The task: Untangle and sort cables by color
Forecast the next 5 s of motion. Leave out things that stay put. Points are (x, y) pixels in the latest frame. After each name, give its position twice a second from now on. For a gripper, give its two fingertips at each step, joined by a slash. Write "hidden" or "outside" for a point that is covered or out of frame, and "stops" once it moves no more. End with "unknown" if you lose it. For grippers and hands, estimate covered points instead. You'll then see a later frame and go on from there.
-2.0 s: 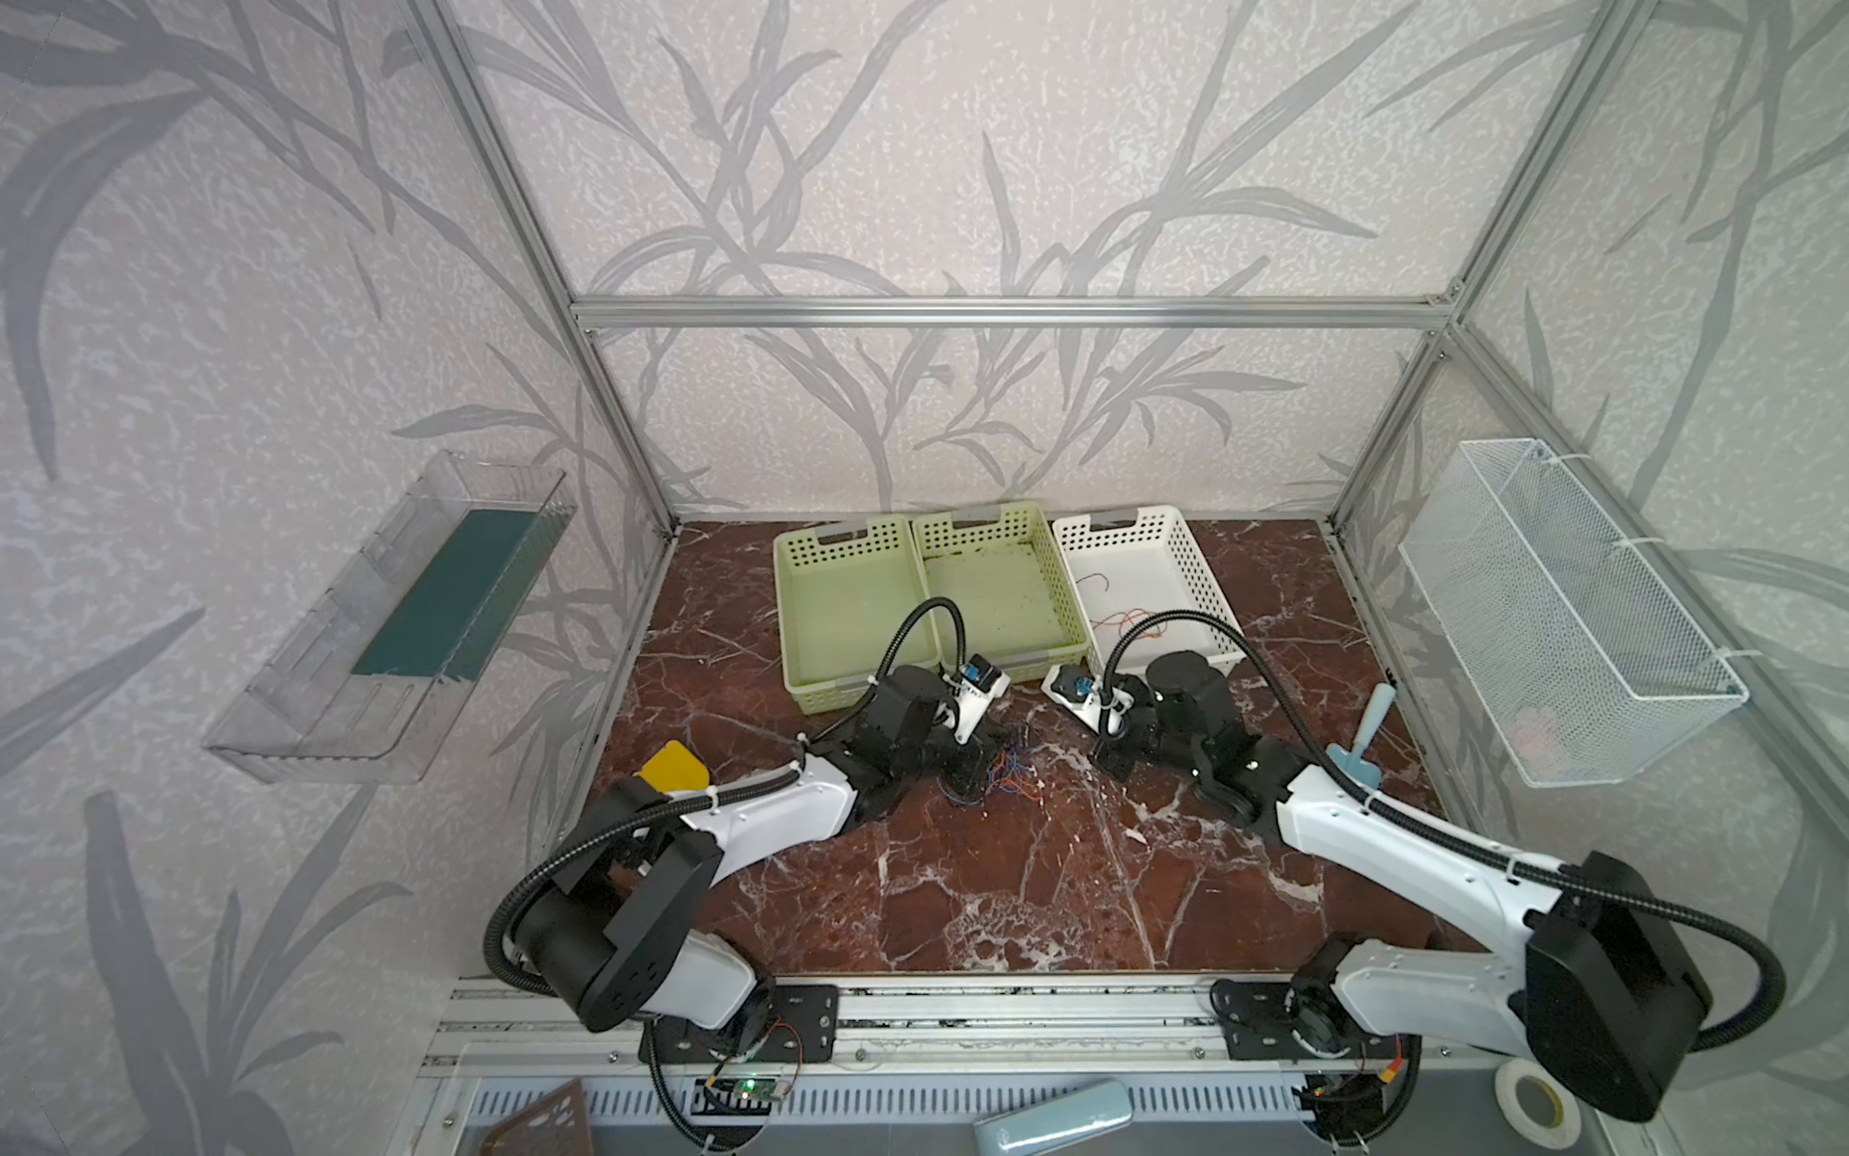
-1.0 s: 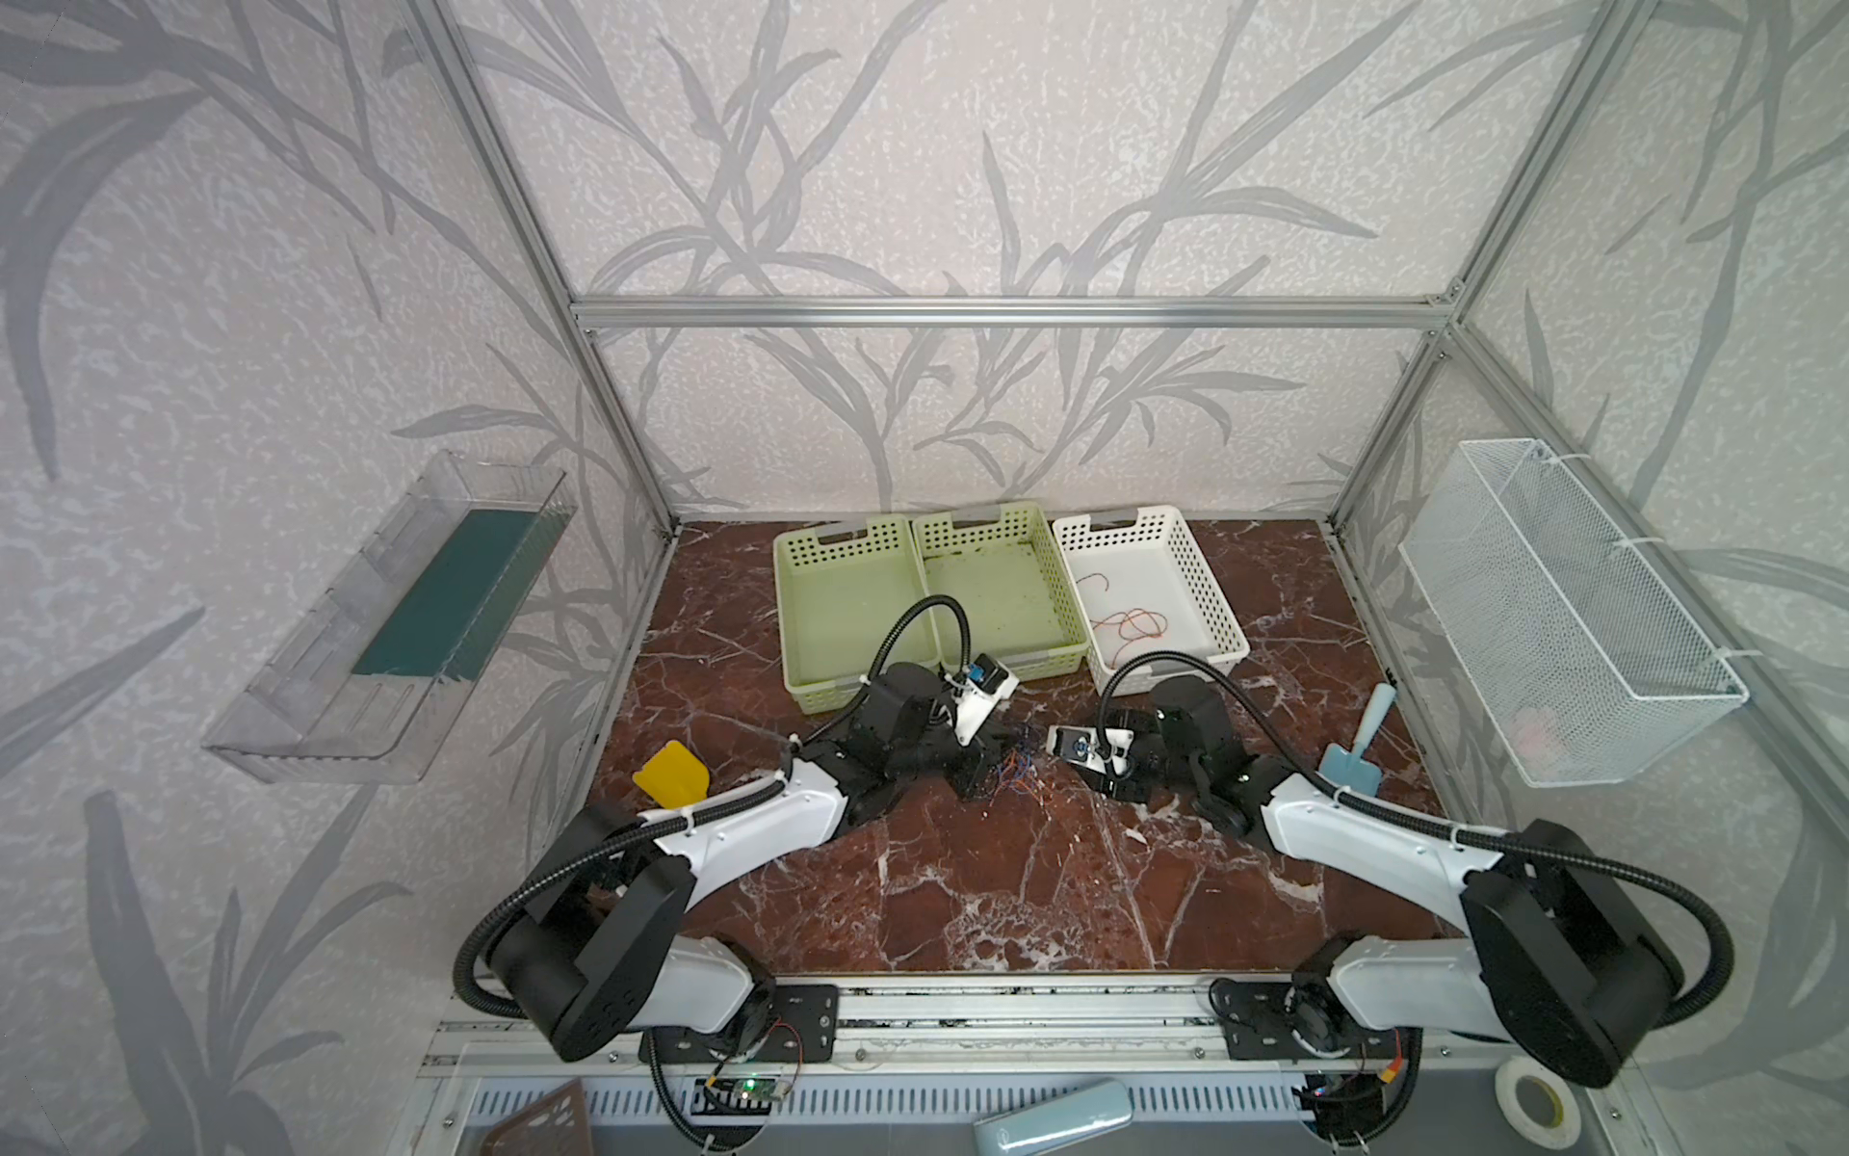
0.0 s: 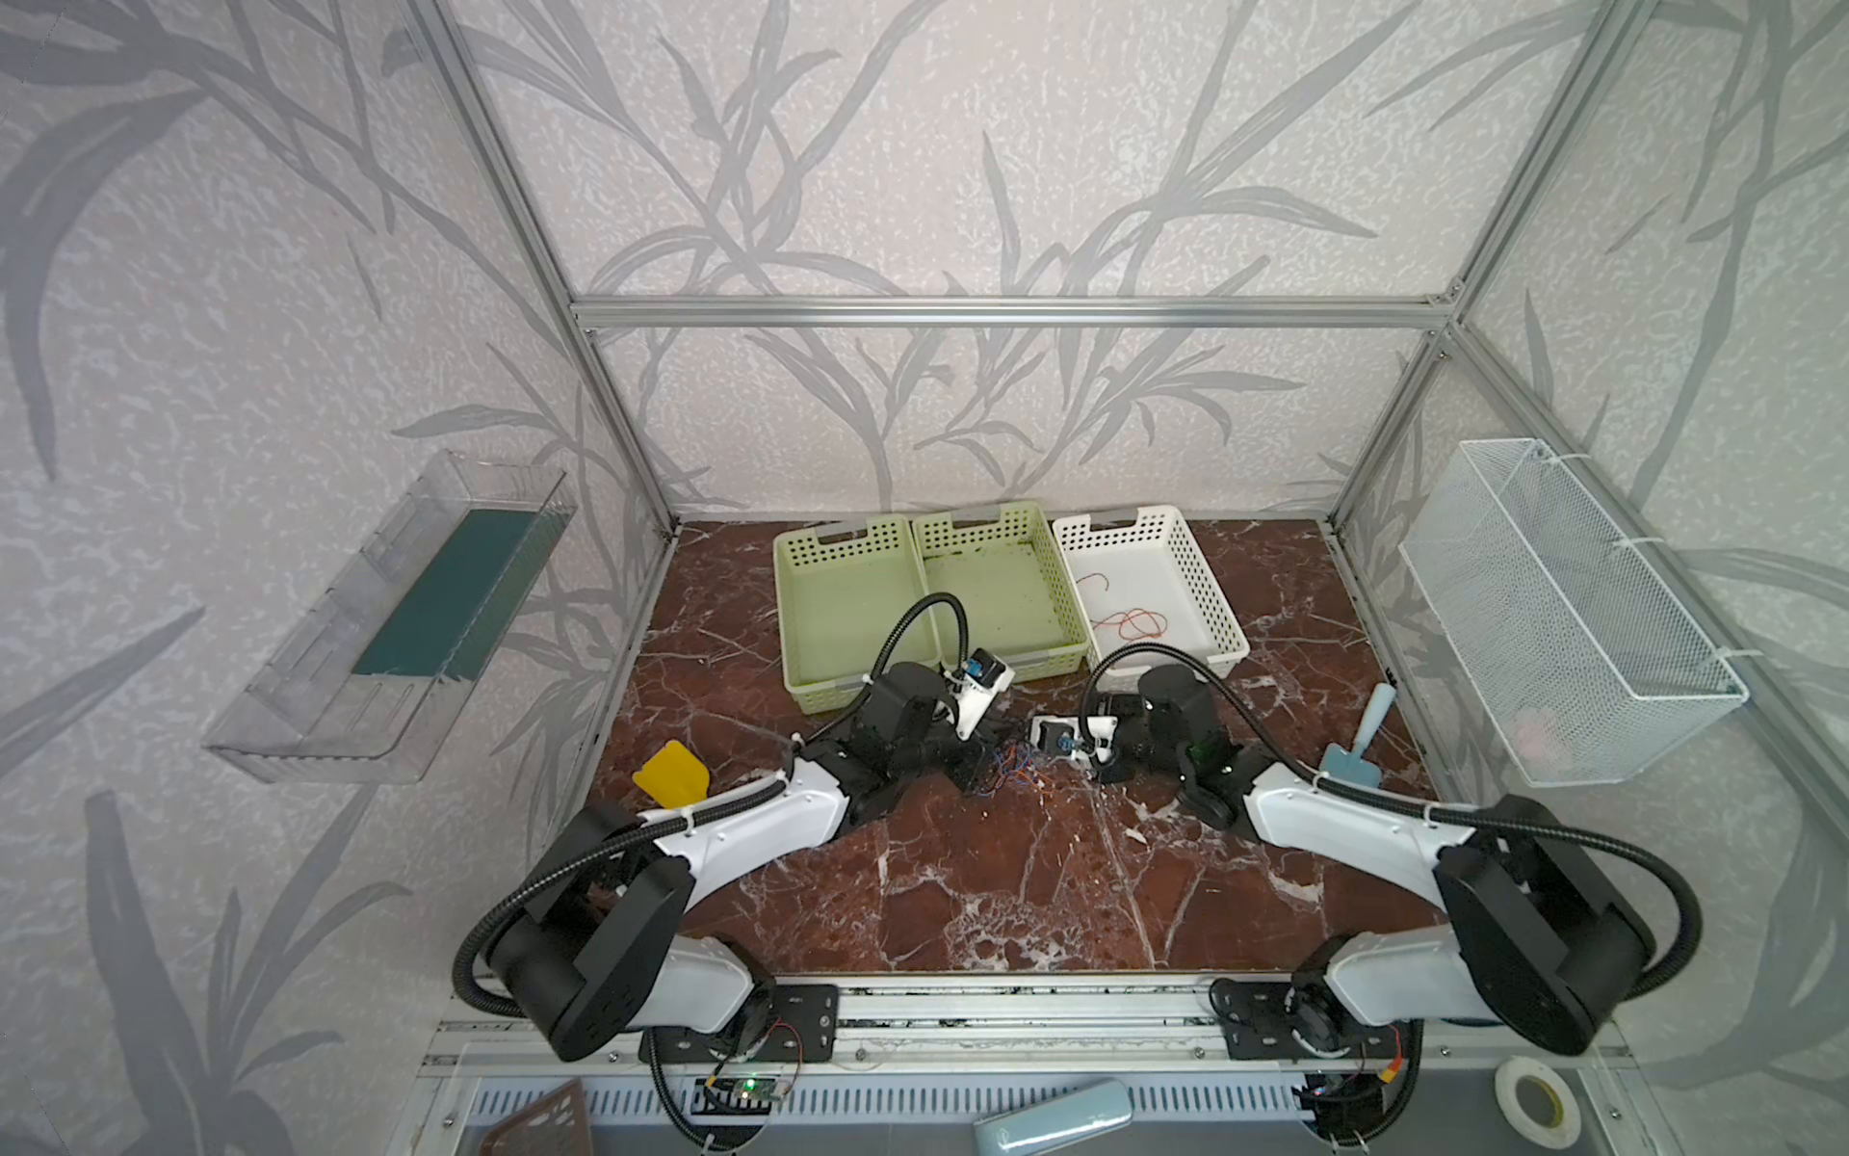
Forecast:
black cable: (1020, 760) (1046, 766) (1056, 771) (1057, 767) (1068, 731) (1080, 726) (1086, 723) (1105, 718) (1096, 726) (1082, 735) (1060, 744)
blue cable: (1017, 760) (1054, 772) (1069, 774) (1072, 765) (1048, 736) (1000, 734) (989, 729) (984, 724) (966, 731) stops
red cable: (1026, 766) (1046, 769) (1056, 776) (1060, 770) (1052, 718) (1019, 722) (1009, 725) (1002, 725) (985, 734) stops
robot's left gripper: (1004, 726)/(1010, 732) (983, 713)/(1014, 737) (1010, 724)/(1056, 760) (1058, 724)/(1079, 741) (1040, 706)/(1041, 707) (985, 707)/(987, 708) (970, 702)/(971, 703) (970, 697)/(971, 697) (944, 702)/(946, 703) (945, 716)/(946, 717) (961, 711)/(963, 712)
robot's right gripper: (1057, 719)/(1057, 718) (1070, 722)/(1071, 721) (1065, 725)/(1066, 723) (1058, 716)/(1058, 715) (1115, 675)/(1115, 673) (1169, 656)/(1170, 655) (1223, 646)/(1224, 645) (1292, 646)/(1293, 645) (1247, 679)/(1248, 678) (1233, 712)/(1255, 695) (1192, 725)/(1229, 687)

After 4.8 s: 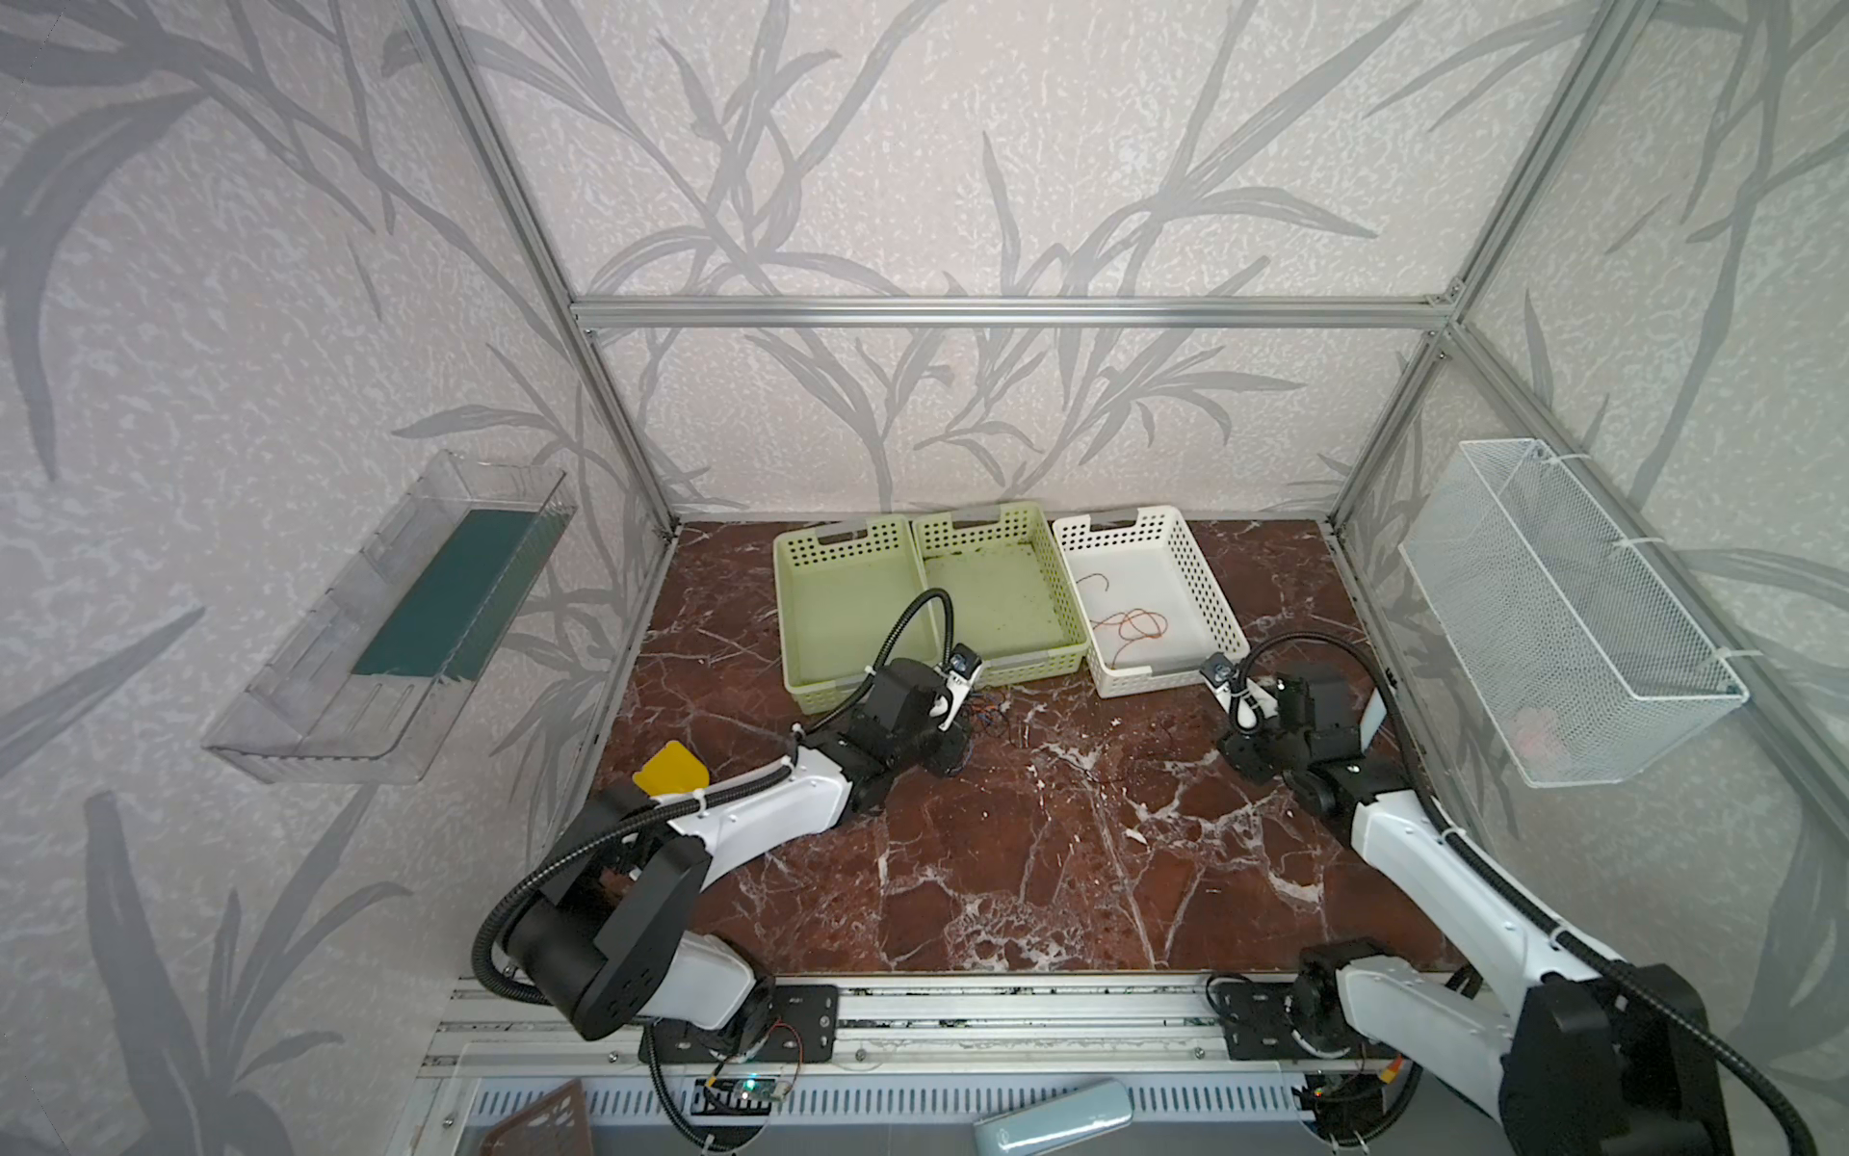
black cable: (1081, 737) (1020, 757) (1000, 760) (1001, 760) (1009, 757) (1037, 748) (1051, 750) (1025, 767) stops
blue cable: (959, 740) (962, 743) (965, 743) (967, 743) (970, 742) (991, 739) (1017, 742) (1017, 752) (1015, 758) stops
red cable: (976, 743) (979, 749) (979, 751) (981, 751) (985, 751) (1002, 751) (1019, 760) (1010, 778) stops
robot's left gripper: (957, 713)/(959, 714) (967, 709)/(968, 710) (973, 703)/(974, 704) (973, 703)/(975, 704) (980, 705)/(981, 706) (996, 705)/(997, 706) (1015, 724)/(1016, 725) (987, 733)/(1015, 758) (1018, 692)/(1048, 722) (1055, 711)/(1088, 748) (1065, 735)/(1079, 749)
robot's right gripper: (1222, 731)/(1264, 697) (1054, 787)/(1066, 736) (1011, 772)/(1020, 735) (1029, 775)/(1037, 737) (1021, 733)/(1021, 732) (1103, 678)/(1103, 677) (1112, 707)/(1112, 706) (1090, 742)/(1090, 741) stops

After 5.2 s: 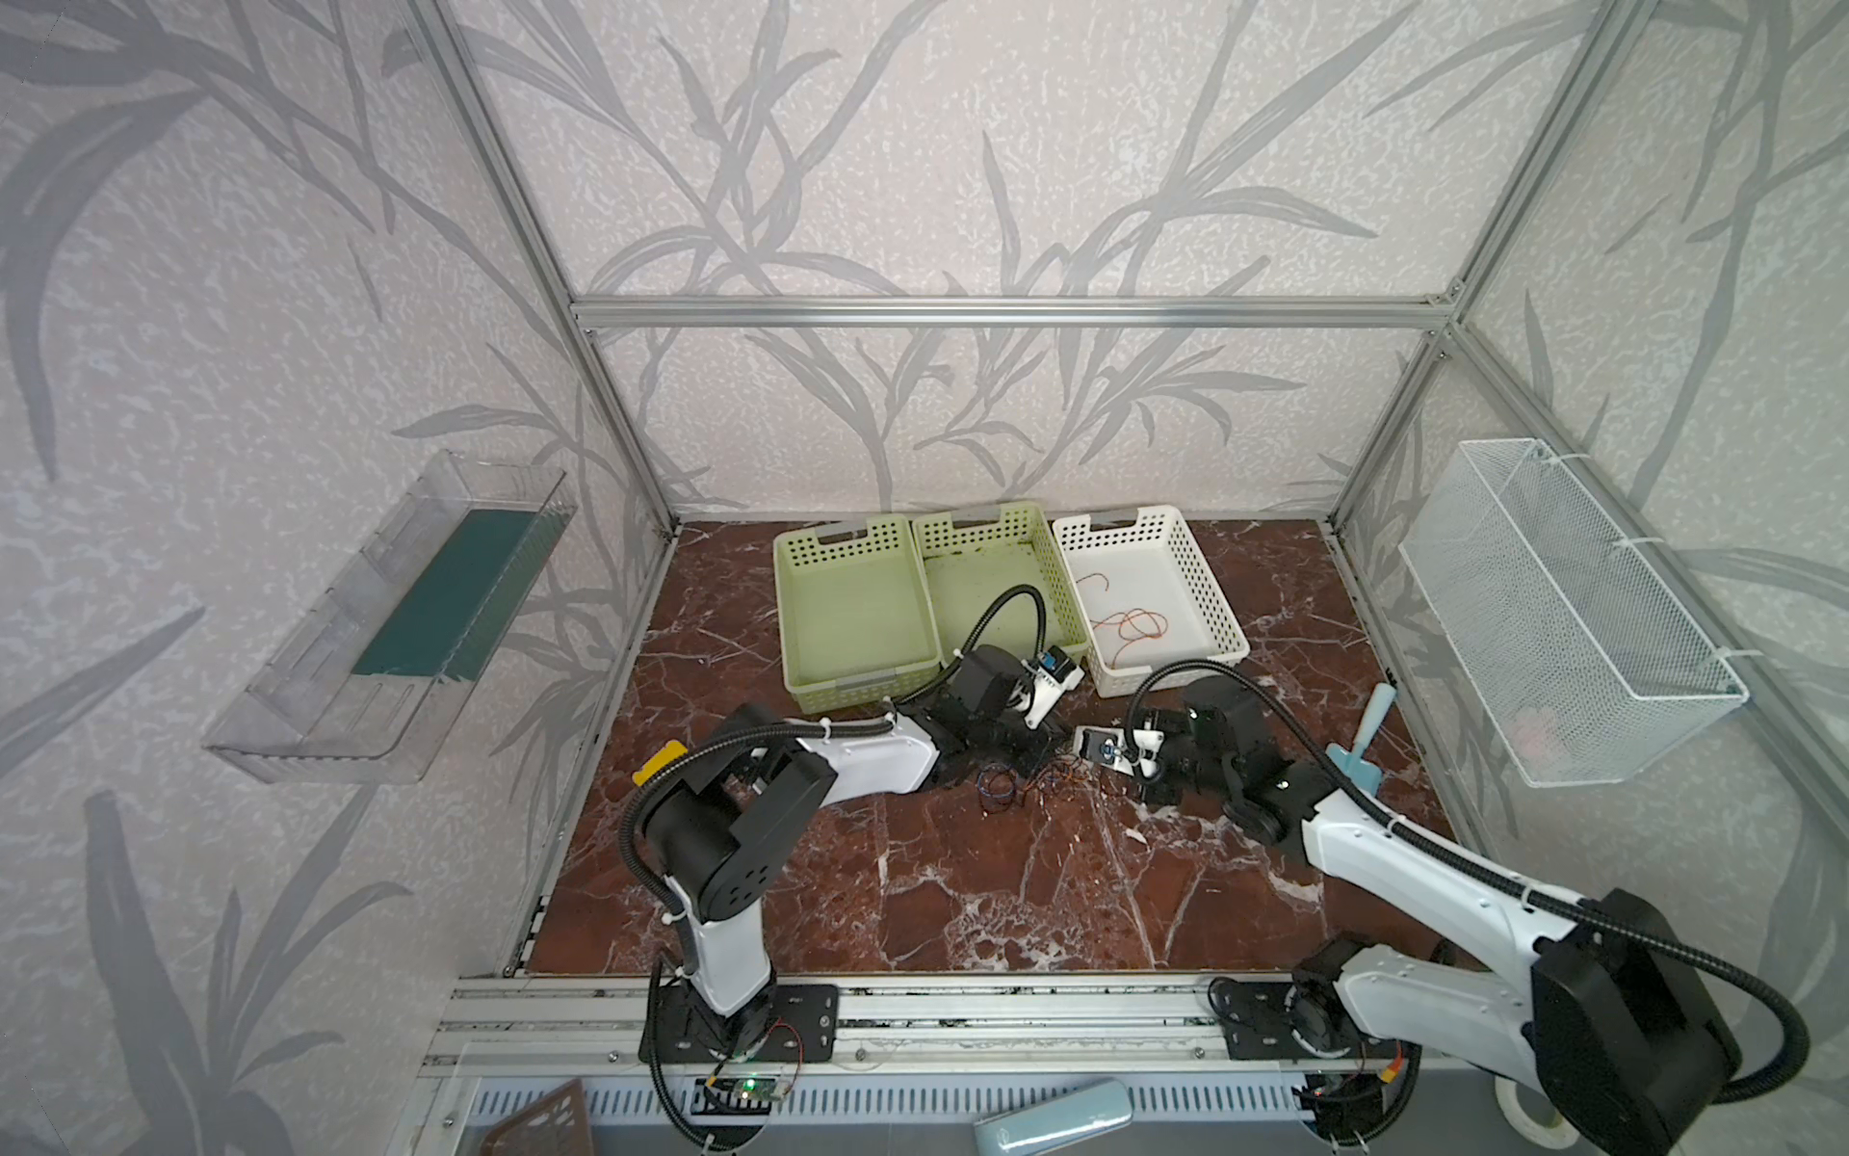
black cable: (1017, 780) (1028, 784) (1041, 788) (1052, 792) (1055, 789) (1063, 774) (1082, 753) (1098, 732) (1131, 728) (1173, 742) (1169, 726)
blue cable: (1014, 769) (1025, 772) (1038, 777) (1049, 780) (1052, 777) (1057, 769) (1054, 755) (996, 730) (974, 728) (957, 732) (963, 743)
red cable: (1000, 789) (1015, 793) (1032, 797) (1046, 801) (1049, 795) (1052, 786) (1042, 773) (990, 753) (970, 749) stops
robot's left gripper: (1069, 735)/(1070, 736) (1012, 733)/(1012, 733) (1031, 711)/(1049, 735) (1072, 736)/(1084, 763) (1085, 738)/(1094, 758) (1073, 729)/(1074, 730) (1034, 730)/(1035, 731) (951, 688)/(952, 689) (921, 696)/(922, 696) (917, 696)/(918, 696) (952, 714)/(953, 714)
robot's right gripper: (1103, 742)/(1103, 740) (1127, 714)/(1127, 713) (1109, 731)/(1110, 730) (1105, 729)/(1106, 728) (1105, 728)/(1105, 727) (1119, 714)/(1119, 712) (1161, 691)/(1162, 690) (1204, 684)/(1205, 683) (1276, 684)/(1277, 684) (1316, 692)/(1317, 692) (1214, 675)/(1216, 674)

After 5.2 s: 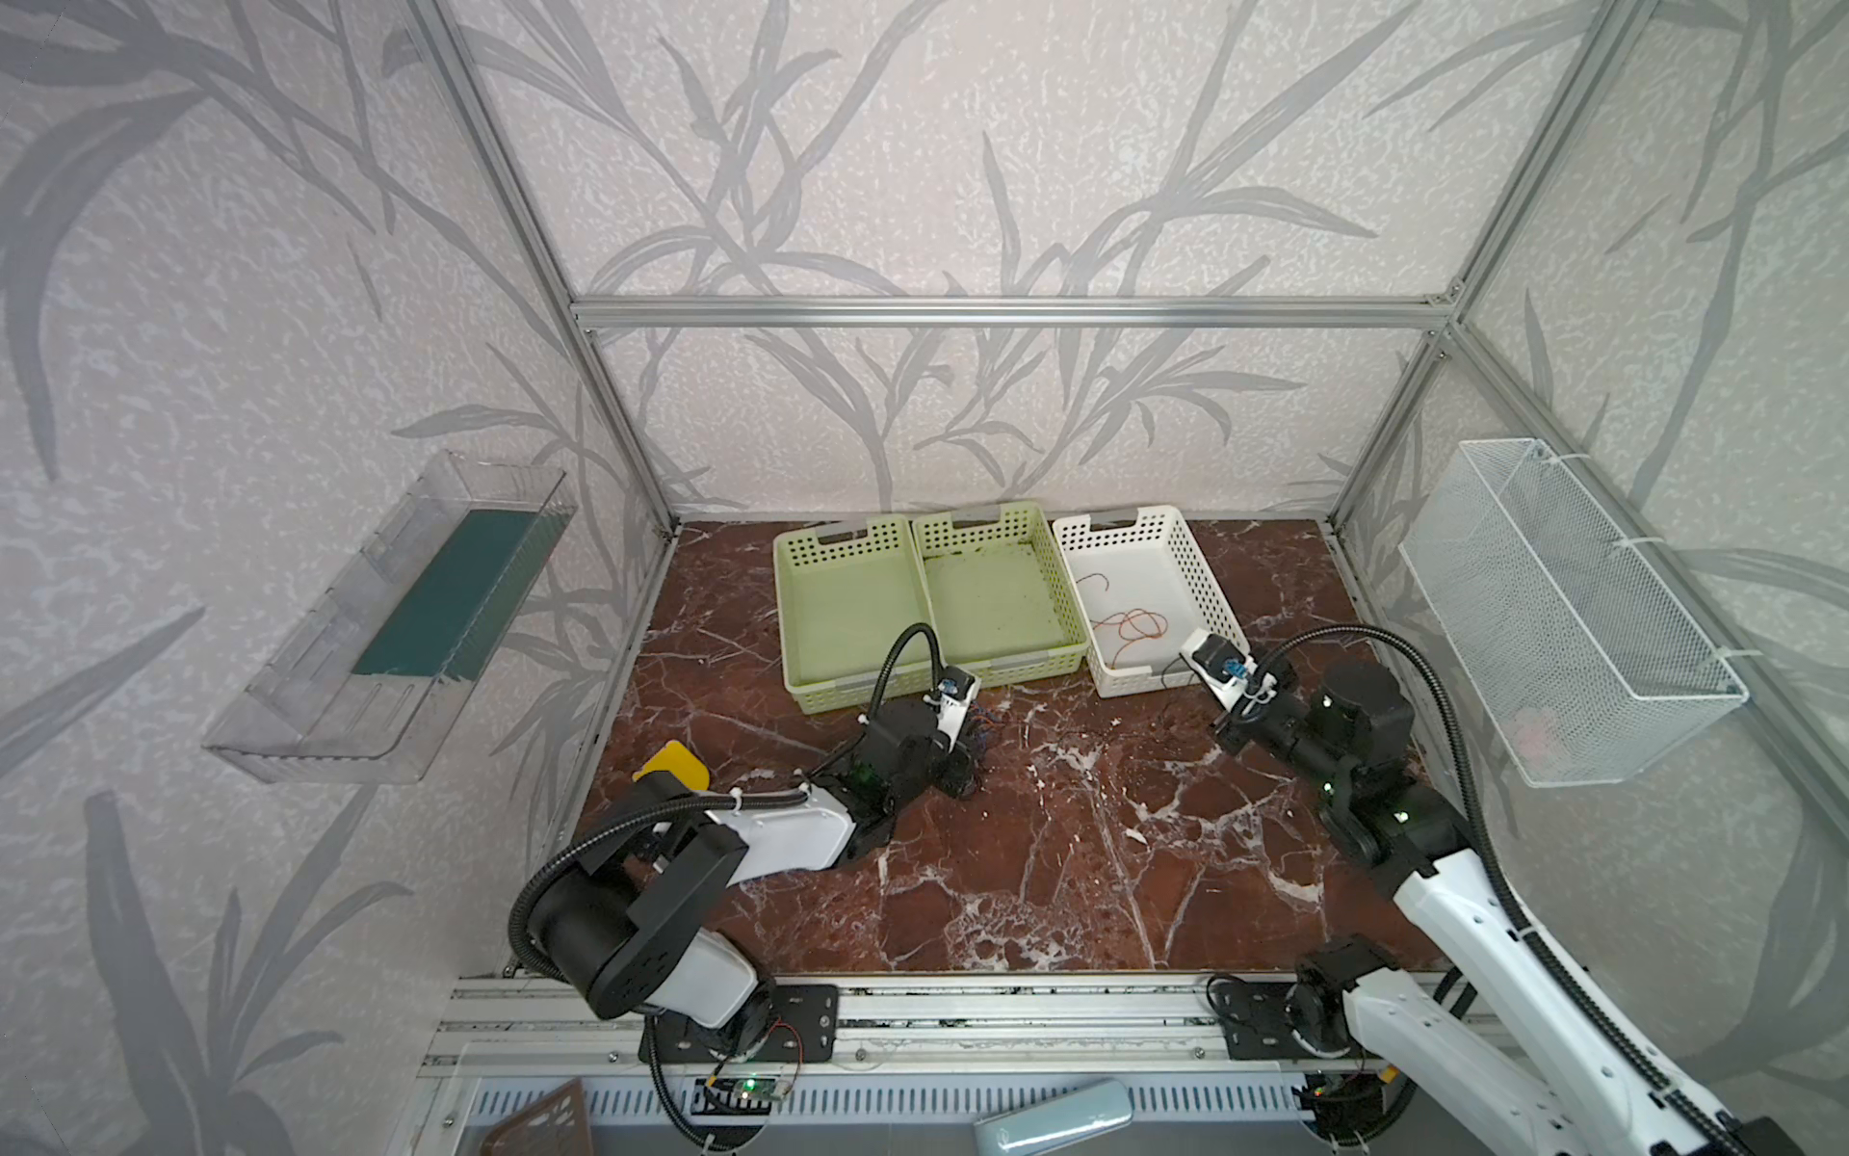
black cable: (1156, 711) (1095, 633) (1003, 565) (942, 549) (965, 553) (988, 558) (1024, 536) (1042, 533) (1032, 558) (1023, 583) (1017, 597)
blue cable: (971, 749) (982, 753) (984, 757) (985, 757) (985, 757) (985, 757) (985, 757) (987, 759) (993, 765) (999, 771) (1007, 773)
red cable: (971, 763) (984, 764) (988, 766) (991, 766) (991, 766) (991, 766) (991, 766) (992, 769) (994, 777) stops
robot's left gripper: (971, 725)/(972, 726) (981, 734)/(982, 735) (985, 747)/(986, 747) (986, 750)/(987, 750) (986, 749)/(987, 750) (986, 750)/(987, 751) (986, 750)/(986, 751) (989, 751)/(989, 752) (992, 754)/(993, 755) (1006, 759)/(1007, 760) (1014, 761)/(1014, 762)
robot's right gripper: (1184, 654)/(1185, 653) (1112, 573)/(1113, 572) (1013, 452)/(1013, 451) (971, 416)/(972, 415) (1027, 450)/(1027, 449) (1072, 430)/(1073, 429) (1097, 393)/(1098, 392) (1044, 413)/(1045, 412) (1013, 518)/(1021, 505) (1019, 568)/(1054, 517) (1045, 610)/(1063, 577)

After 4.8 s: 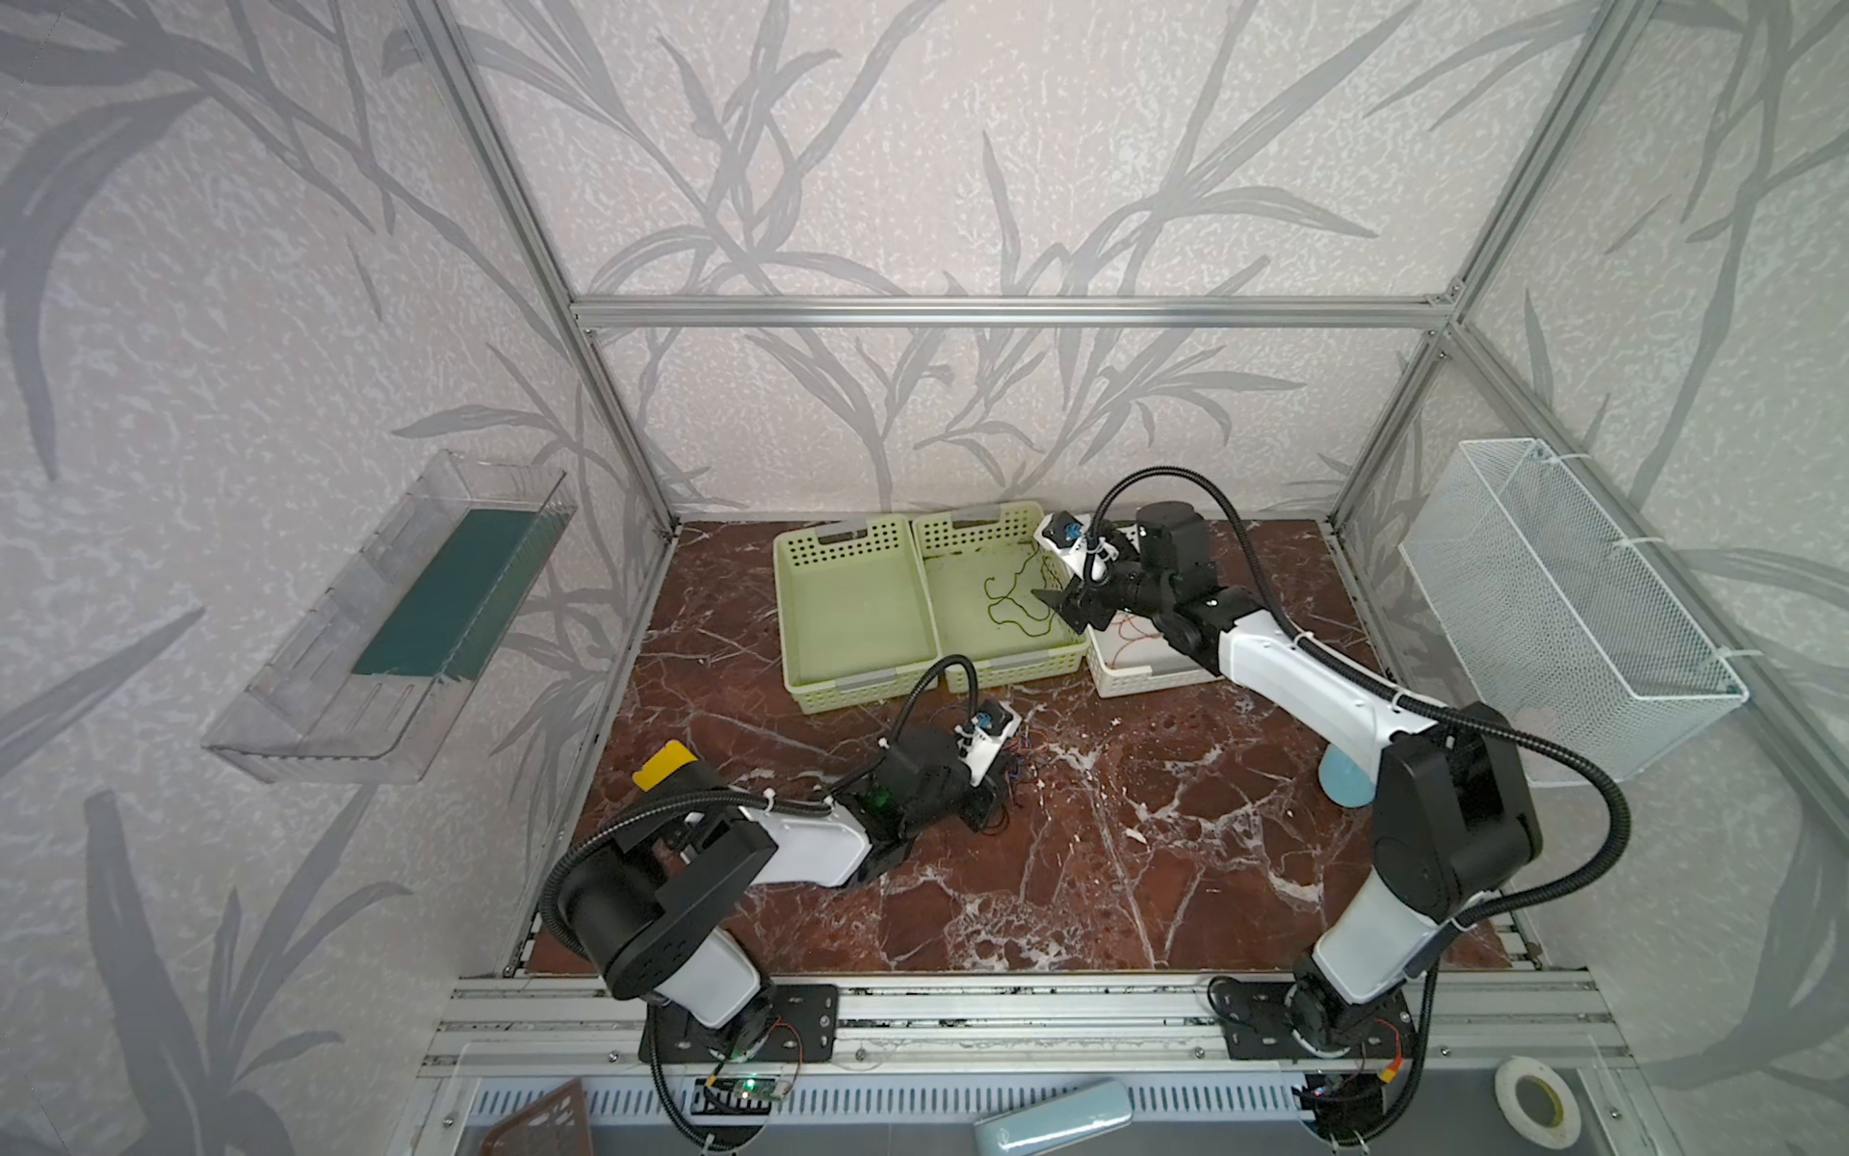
blue cable: (1003, 775) (1013, 772) (1024, 769) (1026, 769) (1026, 769) (1032, 760) (1044, 761) (1050, 766) (1061, 773) (1076, 747) (1070, 754)
red cable: (997, 789) (1010, 786) (1023, 784) (1026, 783) (1026, 783) (1040, 773) (1055, 772) (1061, 769) (1067, 753) (1083, 725) (1081, 728)
robot's left gripper: (1012, 761)/(1013, 761) (1018, 758)/(1019, 759) (1028, 754)/(1028, 754) (1028, 753)/(1029, 754) (1030, 749)/(1031, 750) (1033, 736)/(1034, 737) (1024, 727)/(1039, 744) (1019, 719)/(1040, 742) (1031, 718)/(1052, 742) (1065, 728)/(1072, 736) (1039, 732)/(1041, 734)
robot's right gripper: (1035, 589)/(1067, 540) (1067, 750)/(1076, 714) (1054, 766)/(1061, 736) (1050, 768)/(1053, 746) (1050, 754)/(1051, 750) (1076, 712)/(1076, 710) (1086, 702)/(1086, 701) (1083, 692)/(1083, 691) (1087, 683)/(1087, 681) (1086, 665)/(1086, 664) (1106, 662)/(1107, 661)

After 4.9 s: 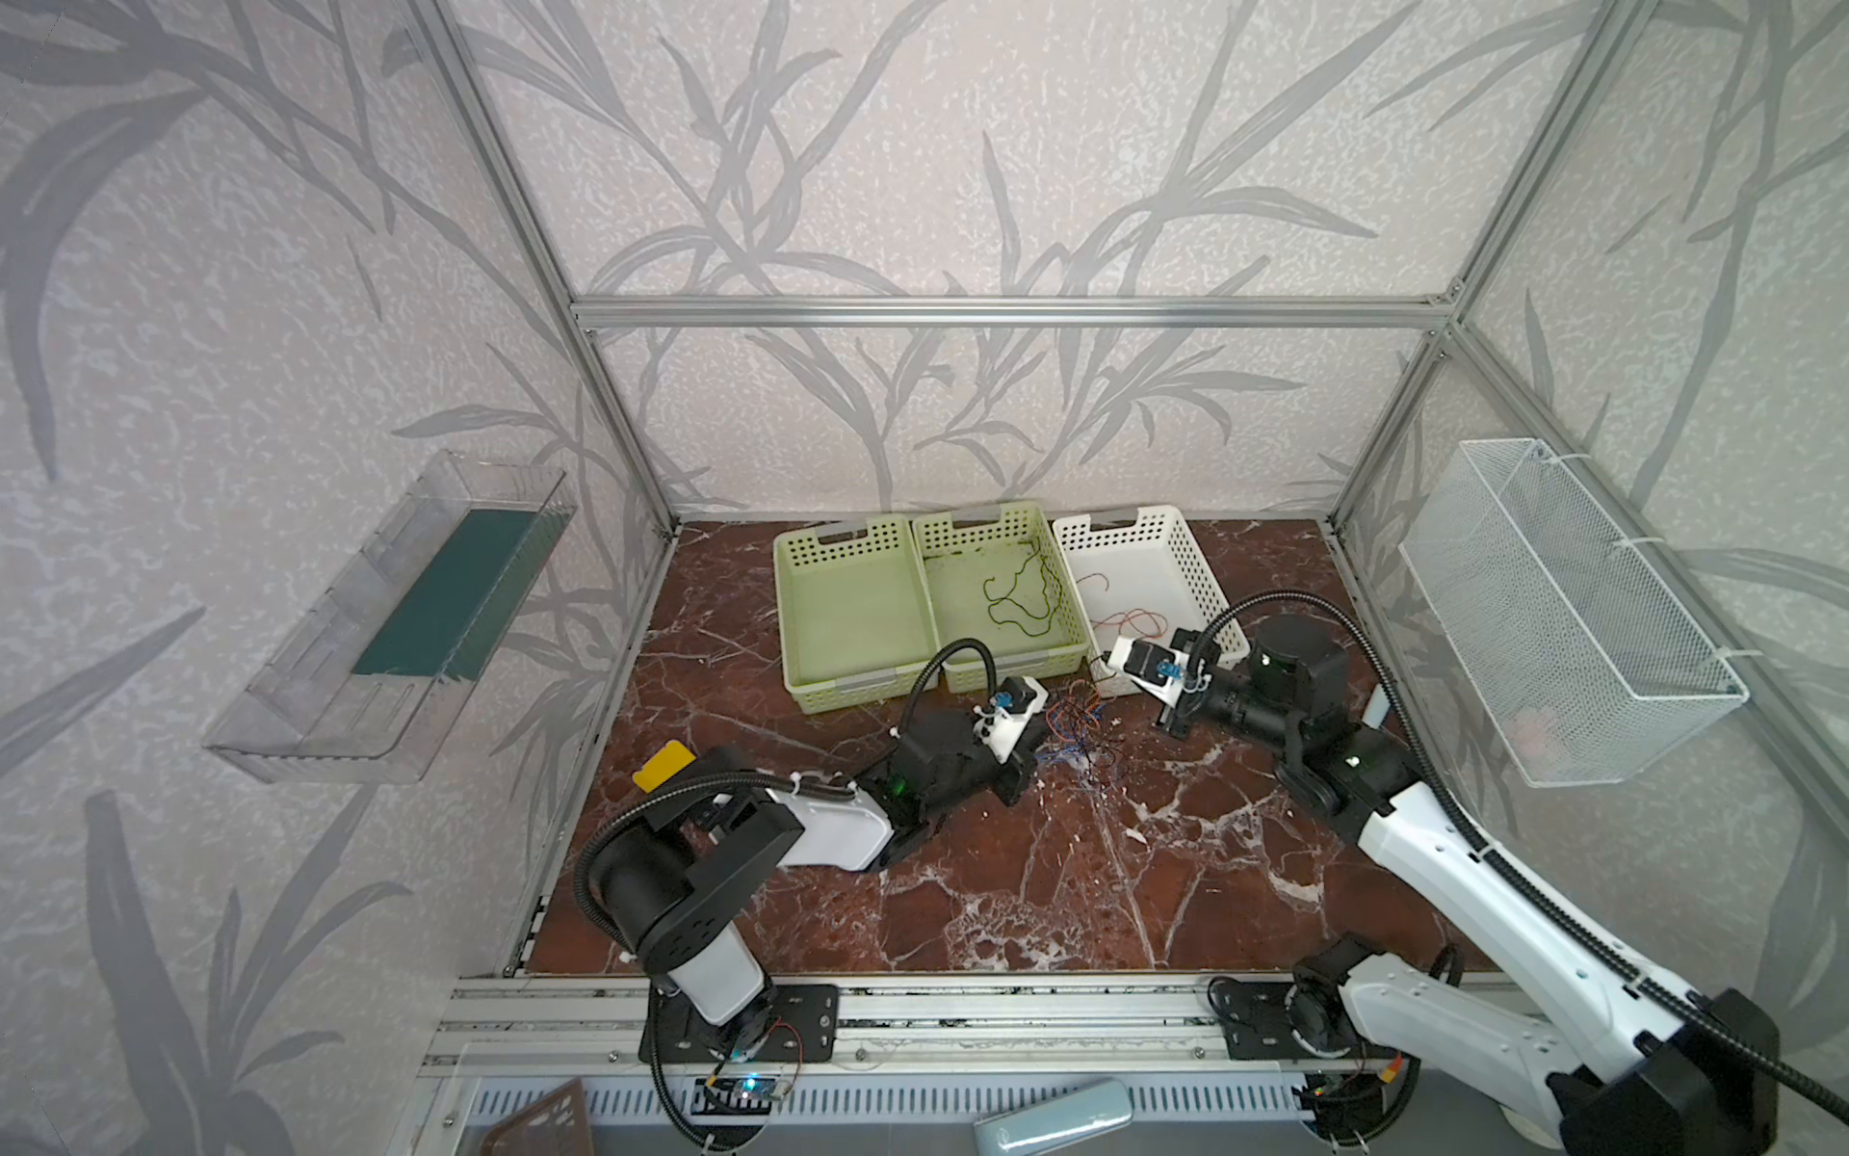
blue cable: (1072, 751) (1068, 766) (1076, 777) (1079, 773) (1070, 764) (1037, 723) (994, 701) (1010, 718) (1030, 727) (1034, 738) (1025, 749)
red cable: (1081, 722) (1082, 751) (1086, 773) (1085, 764) (1081, 752) (1059, 706) (1041, 697) (1049, 716) (1061, 731) stops
robot's left gripper: (1050, 728)/(1051, 729) (1019, 736)/(1039, 757) (1028, 729)/(1065, 765) (1045, 738)/(1075, 764) (1060, 746)/(1061, 747) (1009, 729)/(1010, 730) (937, 710)/(938, 711) (907, 712)/(908, 712) (960, 703)/(994, 725) (1036, 678)/(1068, 711) (1023, 720)/(1024, 721)
robot's right gripper: (1105, 657)/(1105, 656) (1102, 690)/(1102, 688) (1102, 696)/(1102, 695) (1103, 696)/(1104, 695) (1115, 697)/(1116, 695) (1172, 674)/(1173, 673) (1222, 668)/(1223, 667) (1217, 680)/(1219, 679) (1157, 711)/(1158, 710) (1160, 712)/(1161, 710) (1193, 691)/(1194, 690)

